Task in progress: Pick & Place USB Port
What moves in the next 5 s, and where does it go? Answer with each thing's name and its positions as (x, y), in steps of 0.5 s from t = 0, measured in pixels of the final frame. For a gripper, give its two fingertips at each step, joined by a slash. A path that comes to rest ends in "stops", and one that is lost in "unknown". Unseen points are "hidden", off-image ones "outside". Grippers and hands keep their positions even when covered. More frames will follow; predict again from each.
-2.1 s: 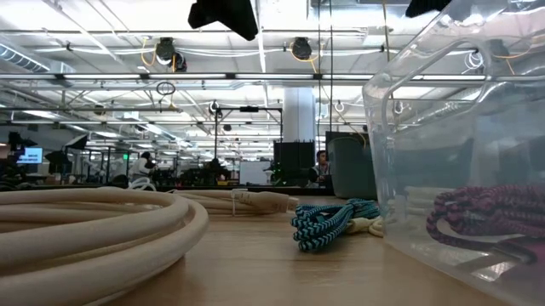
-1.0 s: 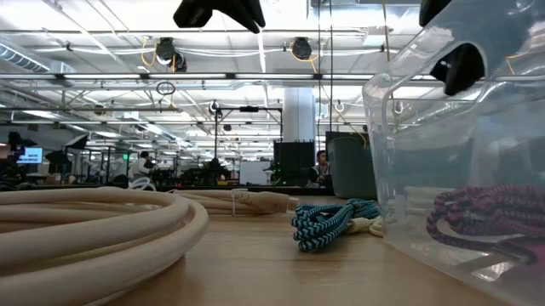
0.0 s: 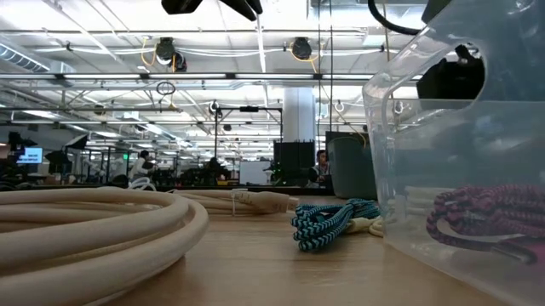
beige coiled cable: (445, 204) (443, 199) (443, 171) (426, 100) (396, 73) (375, 120) (375, 139) (378, 145) (387, 152) stops
robot's left gripper: (256, 17)/(261, 12) (256, 17)/(261, 12) (257, 21)/(262, 15) (259, 30)/(263, 26) (259, 30)/(264, 26) (256, 25)/(259, 20) (232, 34)/(235, 30) (230, 33)/(232, 29) (227, 31)/(230, 27) (221, 31)/(223, 27) (220, 32)/(222, 28)
robot's right gripper: (509, 199)/(485, 202) (520, 221)/(502, 222) (513, 183)/(505, 186) (438, 64)/(435, 68) (387, 74)/(389, 76) (364, 130)/(367, 131) (356, 147)/(358, 147) (356, 149)/(359, 149) (361, 157)/(363, 157) (368, 158)/(370, 158) (369, 159)/(370, 158)

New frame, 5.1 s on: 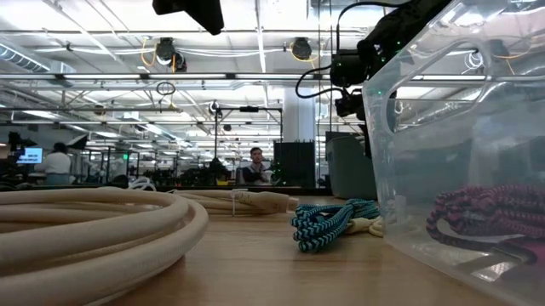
robot's left gripper: (219, 32)/(221, 28) (219, 33)/(221, 29) (219, 33)/(221, 29) (219, 32)/(221, 29) (219, 32)/(221, 29) (224, 37)/(227, 34) (226, 36)/(228, 32) (185, 60)/(188, 58) (94, 157)/(99, 158) (135, 167)/(163, 166) (106, 165)/(136, 168)
robot's right gripper: (369, 159)/(370, 159) (376, 166)/(377, 165) (390, 181)/(390, 181) (380, 168)/(381, 167) (382, 165)/(384, 164) (350, 97)/(355, 101) (364, 15)/(367, 28) outside outside outside outside

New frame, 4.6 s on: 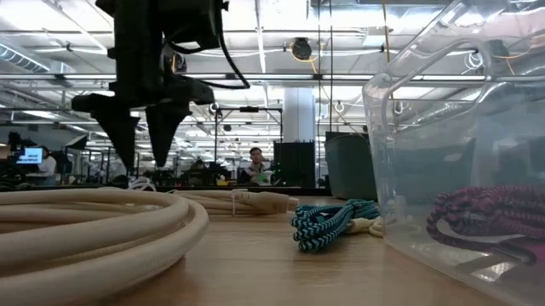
thin white cable: (136, 191) (136, 191) (137, 190) (139, 190) (140, 189) (140, 189) (160, 159) (235, 69) (285, 9) hidden hidden
robot's left gripper: (127, 167)/(156, 167) (103, 165)/(132, 168) (68, 191)/(98, 198) (99, 195)/(116, 197) (111, 195)/(122, 196) (105, 214)/(124, 214) (106, 208)/(108, 208) (195, 120)/(196, 120) outside outside outside

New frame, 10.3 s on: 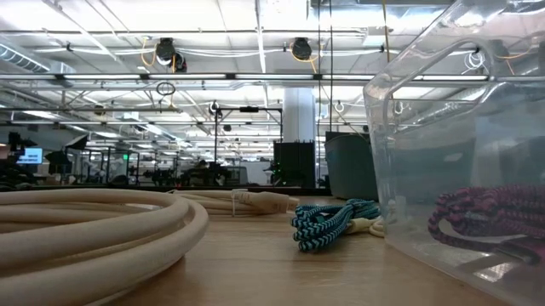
clear plastic bin: (468, 153) (483, 151) (494, 150) (499, 150) stops
magenta braided cable: (494, 221) (526, 221) hidden hidden hidden hidden hidden hidden hidden hidden hidden
robot's left gripper: outside outside outside outside outside outside outside outside outside outside (88, 40)/(88, 40)

